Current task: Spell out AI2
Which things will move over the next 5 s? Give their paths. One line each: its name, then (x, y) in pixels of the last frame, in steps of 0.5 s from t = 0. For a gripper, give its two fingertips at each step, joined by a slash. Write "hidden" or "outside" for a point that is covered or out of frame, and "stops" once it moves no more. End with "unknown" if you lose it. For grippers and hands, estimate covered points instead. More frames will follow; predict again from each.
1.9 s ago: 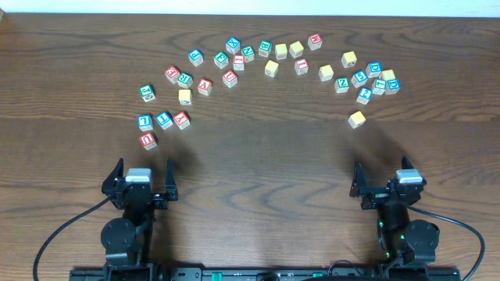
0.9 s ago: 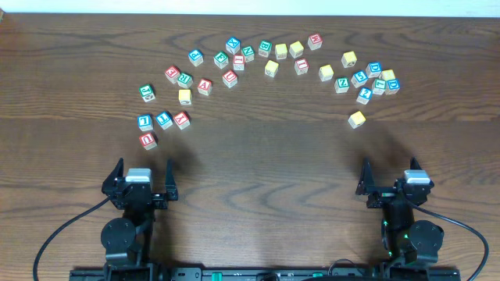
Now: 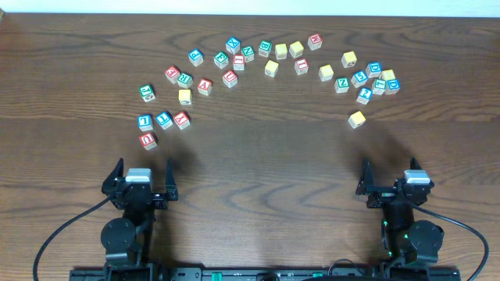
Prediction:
robot's left gripper: (123, 160)/(166, 161) (123, 160)/(166, 161) (123, 160)/(166, 161) (123, 160)/(166, 161) (123, 160)/(166, 161) (123, 156)/(166, 157) (109, 111)/(156, 113) (123, 63)/(170, 74) (184, 75)/(220, 87) (187, 72)/(221, 84) (201, 77)/(224, 85)
robot's right gripper: (366, 158)/(409, 158) (366, 158)/(409, 158) (366, 158)/(409, 158) (366, 158)/(409, 158) (369, 157)/(413, 158) (368, 155)/(413, 153) (379, 133)/(428, 130) (378, 111)/(426, 108) (362, 95)/(404, 93) (356, 97)/(393, 94) (357, 104)/(391, 103)

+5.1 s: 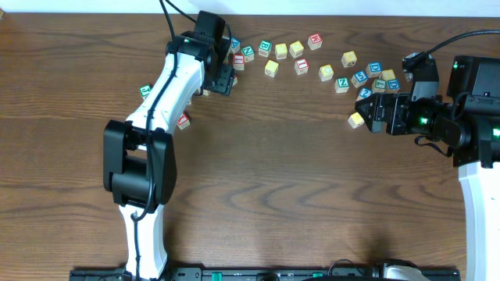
robot's left gripper: (201, 76)/(225, 84) (199, 73)/(222, 81) (194, 80)/(216, 87) (198, 85)/(212, 89) (199, 86)/(211, 89) (198, 86)/(210, 87) (197, 80)/(210, 81) (195, 78)/(213, 81) (199, 87)/(211, 89) (201, 85)/(209, 87) (198, 89)/(207, 90)

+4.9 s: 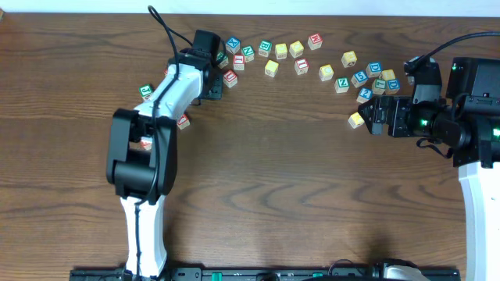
red letter A block: hidden (224, 108) hidden hidden hidden hidden hidden hidden hidden hidden (245, 123)
robot's left gripper: (198, 89)/(207, 90) (220, 108)/(230, 109) (235, 111)/(244, 112) (236, 107)/(245, 108) (235, 110)/(244, 112) (235, 112)/(244, 114) (237, 117)/(245, 119) (240, 120)/(249, 122) (240, 123)/(252, 126) (236, 123)/(257, 127) (212, 84)/(241, 87)

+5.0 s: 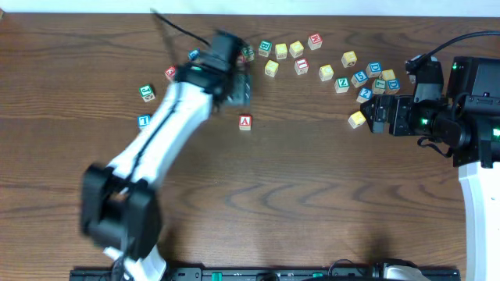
robot's left gripper: (212, 84)/(241, 87) (158, 79)/(191, 76) (142, 82)/(176, 77) stops
robot's right gripper: (362, 107)/(403, 107) (346, 98)/(385, 102) (304, 45)/(336, 45) (297, 50)/(314, 49) (297, 63)/(312, 68) (296, 58)/(309, 67) (293, 55)/(307, 65) (286, 52)/(305, 54) (291, 62)/(305, 61) (293, 64)/(303, 63) (296, 68)/(304, 68)

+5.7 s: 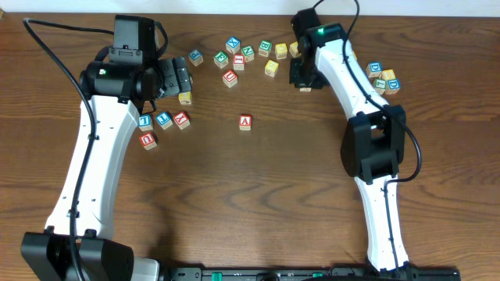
red letter I block: (305, 84) (296, 93) (288, 100) (288, 100) (288, 100) hidden hidden hidden (287, 97) (282, 96) (275, 104)
robot's right gripper: (302, 86)/(310, 86) (285, 103)/(295, 104) (276, 99)/(300, 92) (280, 103)/(294, 91) (283, 102)/(298, 87) (286, 106)/(297, 96) (286, 101)/(294, 95) (285, 100)/(295, 96) (282, 96)/(293, 95) (280, 97)/(287, 96) (281, 102)/(287, 101)

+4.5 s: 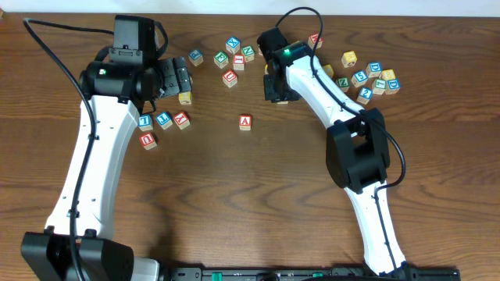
red letter I block: (282, 96) (275, 104) (268, 113) (262, 120) (260, 125) stops
robot's right gripper: (280, 97)/(287, 96) (281, 102)/(287, 101) (262, 119)/(269, 118) (262, 118)/(268, 118) (257, 126)/(265, 125) (256, 126)/(264, 125) (254, 126)/(266, 125) (252, 119)/(268, 118) (300, 71)/(321, 74) (365, 80)/(381, 87) (371, 88)/(387, 97)

